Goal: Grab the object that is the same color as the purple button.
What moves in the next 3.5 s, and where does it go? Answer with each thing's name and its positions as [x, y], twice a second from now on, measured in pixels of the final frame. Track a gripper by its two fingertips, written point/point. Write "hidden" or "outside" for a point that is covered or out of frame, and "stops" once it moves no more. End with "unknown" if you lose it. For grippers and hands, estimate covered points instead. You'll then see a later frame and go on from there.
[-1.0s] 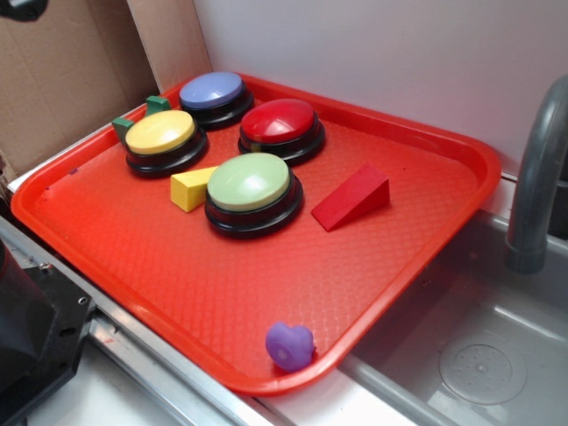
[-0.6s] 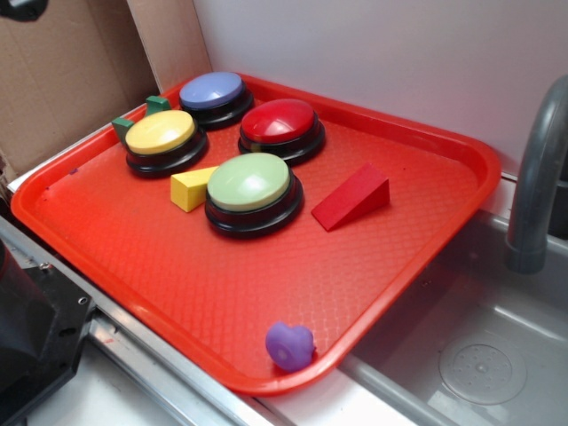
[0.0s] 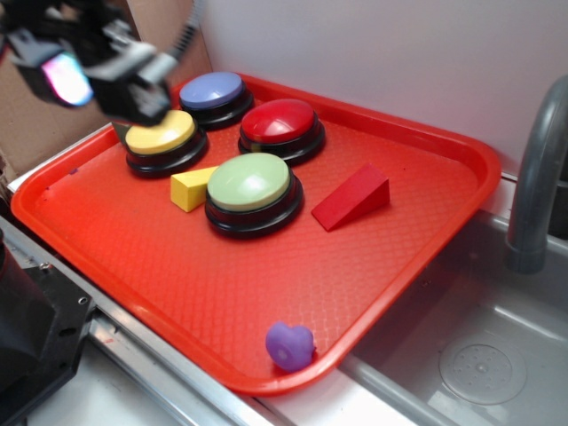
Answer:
purple rubber duck: [290, 346] [290, 346] [290, 346] [289, 348] [290, 349] [280, 332] [228, 255] [161, 164]
robot's right gripper: [93, 109]/[154, 121] [225, 254]/[298, 281] [257, 333]/[330, 363] [256, 350]/[330, 378] [264, 347]/[327, 367] [275, 346]/[323, 362] [214, 252]/[260, 264] [126, 139]/[171, 143]

